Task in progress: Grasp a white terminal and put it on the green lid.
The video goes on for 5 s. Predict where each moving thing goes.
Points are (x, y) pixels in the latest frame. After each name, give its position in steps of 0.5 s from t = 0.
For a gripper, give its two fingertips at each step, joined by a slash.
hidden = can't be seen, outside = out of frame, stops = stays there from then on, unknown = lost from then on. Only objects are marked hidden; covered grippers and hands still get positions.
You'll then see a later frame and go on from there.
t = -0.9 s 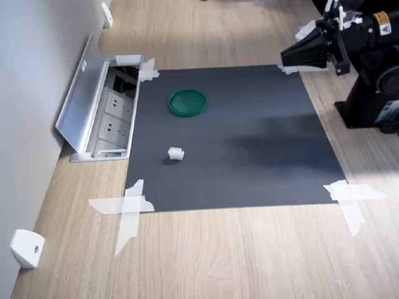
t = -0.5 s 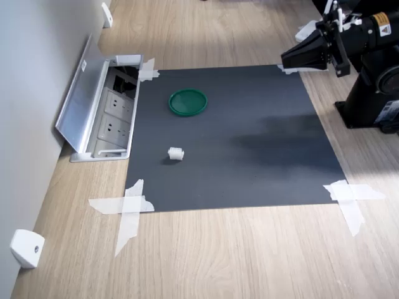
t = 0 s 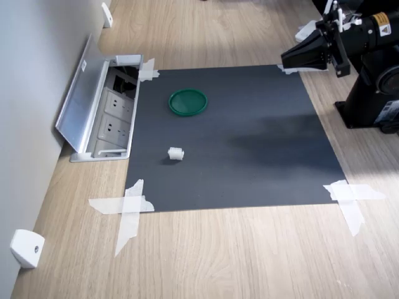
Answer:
white terminal block: (176, 153) (176, 153) (176, 153) (176, 153) (176, 153) (176, 153) (176, 153) (178, 140) (182, 125) (186, 113) (191, 101)
gripper: (284, 63)/(284, 63) (282, 51)/(282, 51) (255, 59)/(255, 59) (201, 76)/(200, 74) (195, 133)/(181, 111) (185, 155)/(176, 132) (182, 159)/(176, 142) (180, 151)/(178, 146) (183, 94)/(182, 90) (196, 96)/(195, 93) (193, 99)/(191, 95)

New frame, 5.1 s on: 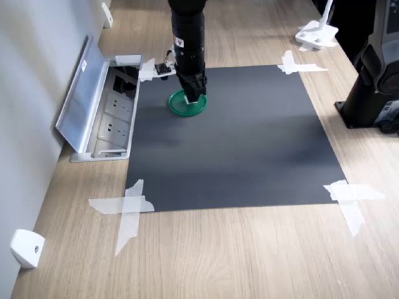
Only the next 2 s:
gripper: (192, 100)/(190, 95) (194, 103)/(188, 87) (184, 24)/(184, 24) outside (286, 38)/(286, 38)

